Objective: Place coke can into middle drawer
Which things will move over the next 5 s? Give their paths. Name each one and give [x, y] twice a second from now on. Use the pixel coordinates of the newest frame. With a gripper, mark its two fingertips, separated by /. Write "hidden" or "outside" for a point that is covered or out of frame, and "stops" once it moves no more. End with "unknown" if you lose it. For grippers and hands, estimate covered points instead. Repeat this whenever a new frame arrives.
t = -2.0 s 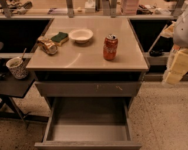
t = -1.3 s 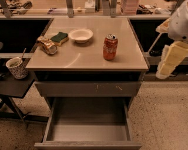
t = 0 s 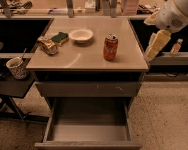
red coke can: [110, 47] [110, 47] [110, 47] [110, 47] [110, 47] [110, 47] [108, 46] [107, 45] [107, 45] [111, 42] [118, 31]
robot gripper: [147, 59]/[145, 22] [138, 48]/[138, 15] [131, 46]/[132, 18] [127, 49]/[128, 22] [125, 52]/[126, 26] [114, 56]/[113, 34] [109, 58]/[107, 37] [105, 56]/[104, 42] [105, 54]/[104, 43] [108, 52]/[108, 40] [112, 44]/[115, 29]

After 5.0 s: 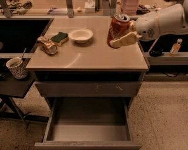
red coke can: [118, 31] [121, 39] [124, 49] [119, 70] [116, 82] [113, 88] [110, 93] [105, 101] [100, 108] [97, 115] [98, 122]
robot gripper: [112, 44]/[115, 29] [113, 54]/[117, 37] [115, 63]/[120, 47] [112, 81]/[116, 68] [109, 91]/[113, 79] [107, 97]/[110, 85] [104, 102]/[107, 91] [99, 109]/[102, 98] [95, 116]/[98, 106] [92, 123]/[95, 113] [93, 129]/[95, 120]

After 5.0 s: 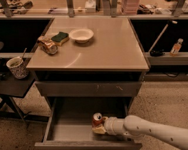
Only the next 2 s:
red coke can: [98, 122] [98, 123] [99, 123] [100, 124] [101, 126]
robot gripper: [93, 129]/[95, 120] [94, 130]/[96, 120] [95, 130]/[97, 121] [95, 131]/[99, 119] [93, 134]/[103, 116]

